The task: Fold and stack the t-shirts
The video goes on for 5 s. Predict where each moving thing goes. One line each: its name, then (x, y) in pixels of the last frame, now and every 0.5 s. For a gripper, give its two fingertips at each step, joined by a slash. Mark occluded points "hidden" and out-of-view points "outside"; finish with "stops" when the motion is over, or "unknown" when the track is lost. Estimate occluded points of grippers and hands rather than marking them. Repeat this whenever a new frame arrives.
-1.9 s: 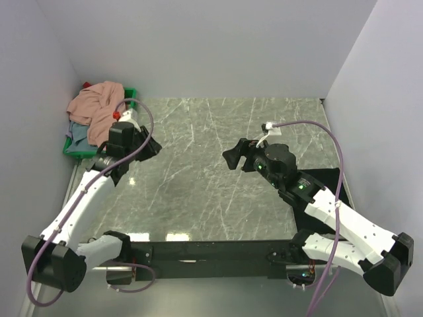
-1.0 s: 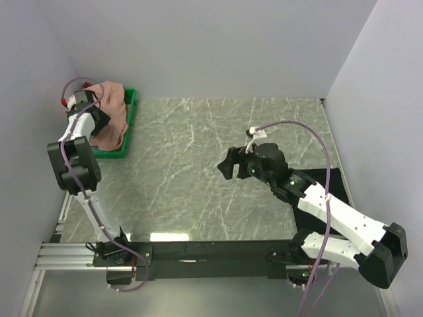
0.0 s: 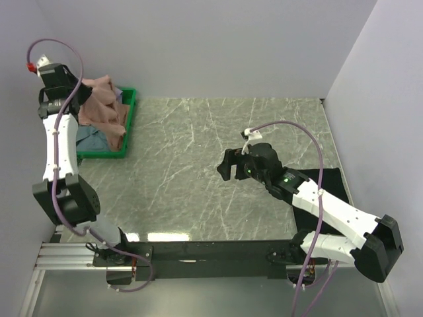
pink printed t-shirt: (103, 111) (122, 109) (205, 153) (213, 158) (213, 159) (213, 159) (213, 159) (212, 158) (211, 154) (213, 145) (217, 140)
robot's left gripper: (89, 88)/(89, 88) (118, 49)/(118, 49) (197, 84)/(197, 84) (199, 100)/(208, 96) (190, 136)/(199, 134) (211, 184)/(226, 186) (219, 194)/(235, 197) (231, 189)/(242, 191) (215, 182)/(215, 182) (140, 130)/(140, 130) (120, 114)/(120, 114)
robot's right gripper: (218, 167)/(236, 163) (222, 158)/(241, 154) (222, 167)/(241, 164) (231, 164)/(249, 165) (236, 153)/(249, 157) (237, 156)/(249, 160) (241, 156)/(241, 156) (240, 154)/(240, 154) (243, 151)/(243, 151) (263, 129)/(263, 129) (295, 104)/(295, 104)

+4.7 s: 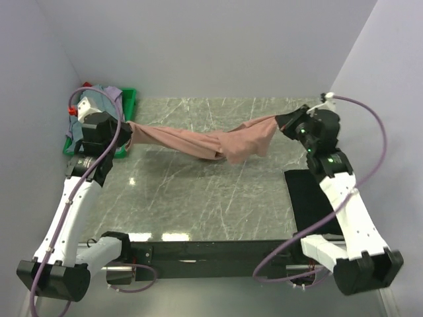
pink printed t-shirt: (215, 141) (218, 139) (221, 138) (223, 137) (223, 137) (223, 137) (223, 137) (223, 137) (222, 136) (219, 139) (216, 143)
robot's left gripper: (129, 125)/(129, 125) (125, 103)/(125, 103) (106, 66)/(106, 66) (131, 147)/(137, 136) (157, 127)/(160, 123) (164, 122)/(173, 116) (169, 123)/(174, 119) (173, 117)/(173, 117) (166, 103)/(166, 103) (148, 154)/(148, 154) (145, 189)/(147, 186)
robot's right gripper: (277, 117)/(277, 117) (295, 88)/(295, 88) (300, 62)/(300, 62) (276, 156)/(276, 156) (275, 153)/(275, 153) (273, 150)/(273, 150) (272, 150)/(272, 150) (272, 150)/(272, 150) (271, 150)/(271, 150) (274, 155)/(274, 155) (272, 160)/(277, 165)

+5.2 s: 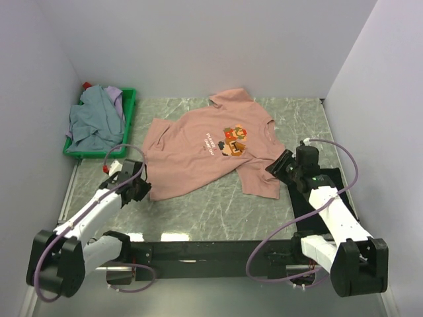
pink printed t-shirt: (214, 145) (214, 145) (214, 145) (214, 145) (214, 145) (214, 145) (214, 145) (211, 147) (211, 148) (209, 145) (203, 132)
robot's left gripper: (146, 191)/(148, 189) (148, 187)/(151, 183) (148, 188)/(152, 184) (149, 189)/(152, 186) (151, 186)/(152, 186) (152, 181)/(152, 181) (146, 180)/(146, 180) (127, 175)/(127, 175) (129, 175)/(129, 175) (129, 174)/(129, 174) (109, 137)/(109, 137)
robot's right gripper: (267, 168)/(273, 173) (266, 170)/(272, 174) (266, 169)/(272, 173) (266, 170)/(271, 174) (265, 171)/(271, 175) (268, 174)/(274, 178) (276, 178)/(283, 184) (278, 173)/(284, 179) (275, 177)/(281, 182) (275, 174)/(275, 174) (312, 111)/(312, 111)

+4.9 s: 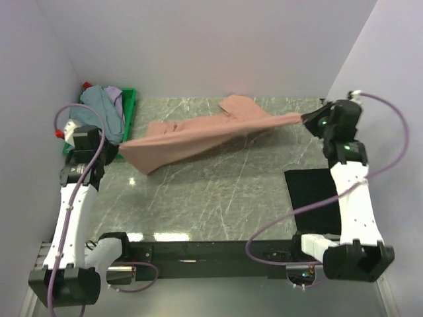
pink printed t-shirt: (202, 133) (206, 128) (211, 124) (214, 127) (217, 131) (218, 134) (217, 135) (217, 135) (217, 136) (213, 143) (213, 150)
robot's left gripper: (115, 146)/(115, 146) (88, 117)/(88, 117) (102, 45)/(102, 45) (92, 22)/(92, 22) (129, 117)/(129, 117) (136, 156)/(136, 156) (136, 163)/(136, 163) (136, 163)/(136, 163) (135, 165)/(135, 165) (129, 173)/(129, 173) (127, 184)/(127, 184)
robot's right gripper: (304, 116)/(304, 116) (328, 104)/(328, 104) (314, 50)/(314, 50) (316, 22)/(316, 22) (289, 130)/(289, 130) (282, 150)/(289, 160) (274, 179)/(284, 187) (273, 191)/(280, 197) (276, 193)/(276, 193) (279, 198)/(279, 198) (285, 204)/(285, 204)

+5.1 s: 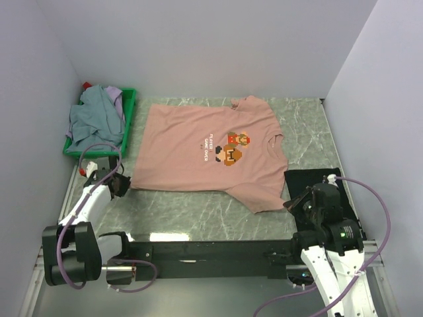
pink printed t-shirt: (213, 151) (213, 152) (213, 152) (213, 152) (214, 151) (215, 147) (214, 141) stops
robot's left gripper: (128, 186)/(128, 186) (123, 191)/(127, 183) (130, 194)/(132, 188) (131, 192)/(134, 187) (132, 182)/(132, 182) (138, 159)/(138, 159) (140, 150)/(140, 150) (140, 146)/(140, 146) (141, 145)/(141, 145) (142, 145)/(142, 145) (142, 140)/(142, 140)
robot's right gripper: (285, 204)/(285, 204) (284, 205)/(284, 205) (284, 205)/(284, 205) (283, 203)/(283, 203) (283, 205)/(283, 205) (275, 169)/(275, 169) (276, 149)/(276, 149) (286, 144)/(286, 144) (283, 145)/(283, 145) (283, 142)/(283, 142) (280, 140)/(280, 140)

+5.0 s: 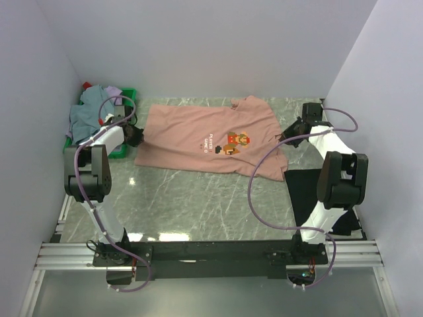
robot's left gripper: (142, 140)/(142, 140) (142, 140)/(142, 140) (143, 142)/(143, 142) (142, 142)/(143, 140) (137, 143)/(144, 131) (135, 142)/(142, 131) (136, 143)/(142, 132) (137, 145)/(143, 134) (138, 148)/(145, 137) (136, 164)/(142, 153) (138, 167)/(143, 157)
robot's right gripper: (280, 140)/(280, 140) (283, 139)/(283, 139) (283, 132)/(283, 132) (278, 129)/(278, 130) (260, 140)/(267, 145) (256, 155)/(262, 159) (257, 157)/(257, 157) (248, 134)/(248, 134) (238, 131)/(238, 131) (240, 126)/(250, 131) (272, 165)/(279, 173)

